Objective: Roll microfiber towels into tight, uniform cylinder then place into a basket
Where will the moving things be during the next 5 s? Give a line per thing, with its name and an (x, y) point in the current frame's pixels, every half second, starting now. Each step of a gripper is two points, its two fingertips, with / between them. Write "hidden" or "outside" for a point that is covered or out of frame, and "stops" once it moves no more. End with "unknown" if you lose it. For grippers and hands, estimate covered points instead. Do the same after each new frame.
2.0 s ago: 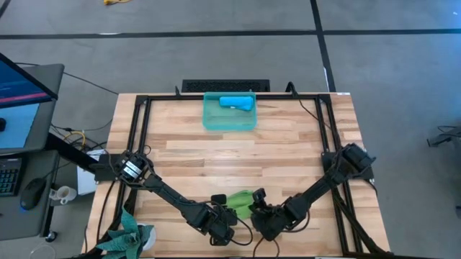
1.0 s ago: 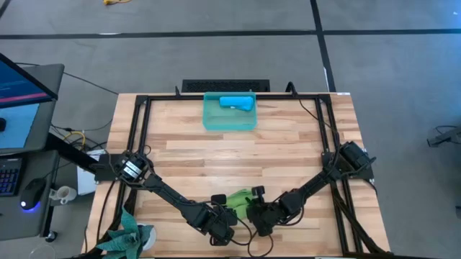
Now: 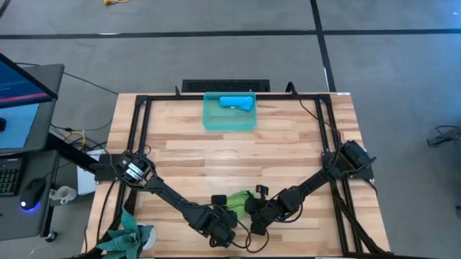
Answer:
green microfiber towel: (238, 206) (238, 212) (239, 214) (240, 214) (241, 223) (243, 228) (243, 224) stops
robot's left gripper: (227, 216)/(227, 224) (226, 218)/(226, 227) (227, 219)/(226, 226) (230, 214)/(229, 222) (228, 227)/(228, 229) (215, 236)/(216, 238) (216, 225)/(216, 225) (232, 240)/(232, 240) (235, 226)/(235, 226) (229, 217)/(229, 217) (229, 219)/(229, 219)
robot's right gripper: (252, 214)/(252, 212) (258, 223)/(258, 222) (255, 223)/(255, 221) (256, 224)/(256, 222) (259, 231)/(259, 229) (263, 234)/(263, 232) (257, 228)/(257, 226) stops

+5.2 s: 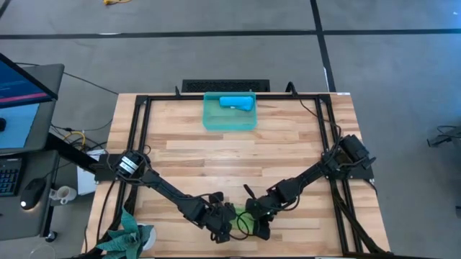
robot's left gripper: (229, 219)/(229, 219) (228, 219)/(228, 220) (228, 219)/(228, 219) (228, 219)/(228, 219) (230, 221)/(230, 221) (232, 226)/(233, 229) (233, 221)/(233, 225) (238, 219)/(238, 226) (240, 217)/(241, 223) (232, 218)/(232, 220) (229, 218)/(230, 219)
robot's right gripper: (256, 232)/(258, 224) (259, 224)/(259, 214) (255, 240)/(254, 230) (253, 227)/(254, 218) (252, 220)/(254, 211) stops

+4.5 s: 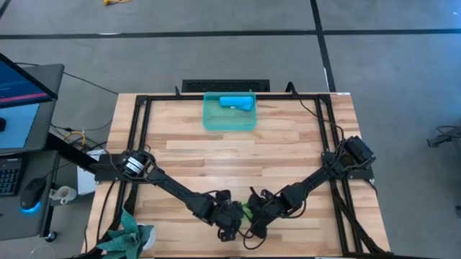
robot's left gripper: (232, 218)/(232, 220) (229, 218)/(230, 219) (229, 218)/(230, 219) (230, 218)/(230, 219) (230, 216)/(231, 221) (230, 216)/(231, 221) (230, 216)/(231, 221) (230, 215)/(231, 221) (228, 210)/(228, 216) (226, 210)/(227, 216) (227, 200)/(229, 210)
robot's right gripper: (252, 222)/(254, 213) (251, 223)/(253, 214) (262, 206)/(264, 196) (265, 210)/(266, 200) (257, 205)/(257, 194) (252, 207)/(252, 196) (248, 210)/(248, 199) (251, 209)/(251, 203) (251, 206)/(251, 205) stops

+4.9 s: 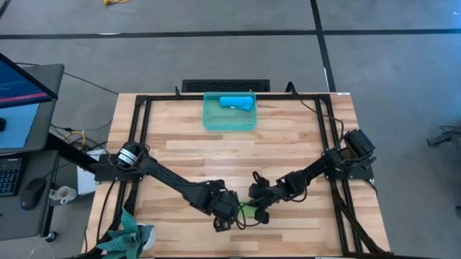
robot's left gripper: (228, 203)/(229, 211) (208, 188)/(212, 200) (204, 184)/(211, 195) (222, 192)/(227, 202) (225, 199)/(230, 208) (226, 204)/(231, 213) (226, 205)/(230, 213) (227, 206)/(229, 210) (229, 207)/(229, 207) stops

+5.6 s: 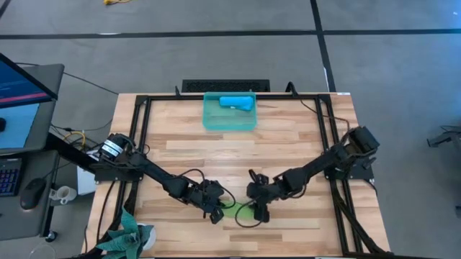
robot's right gripper: (249, 208)/(250, 199) (262, 211)/(263, 203) (256, 223)/(257, 213) (270, 227)/(271, 216) (267, 212)/(270, 201) (255, 218)/(257, 208) (253, 217)/(256, 208) (249, 212)/(253, 203) (250, 213)/(254, 205) (252, 212)/(252, 211) (252, 213)/(252, 212)

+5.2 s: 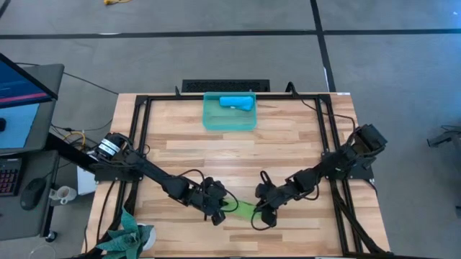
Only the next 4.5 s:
green microfiber towel: (240, 209) (239, 195) (238, 170) (236, 137) (234, 115) (233, 112) (233, 116) stops
robot's left gripper: (228, 202)/(228, 203) (229, 190)/(229, 191) (228, 165)/(229, 166) (227, 139)/(228, 139) (223, 107)/(224, 108) (222, 113)/(222, 113) (222, 115)/(223, 116) (221, 110)/(225, 114) (217, 98)/(222, 102) (215, 100)/(220, 105)
robot's right gripper: (254, 211)/(254, 210) (253, 200)/(253, 199) (245, 171)/(245, 170) (244, 141)/(244, 140) (244, 110)/(244, 109) (246, 112)/(246, 111) (247, 112)/(247, 112) (248, 113)/(248, 112) (247, 115)/(249, 111) (254, 117)/(257, 110)

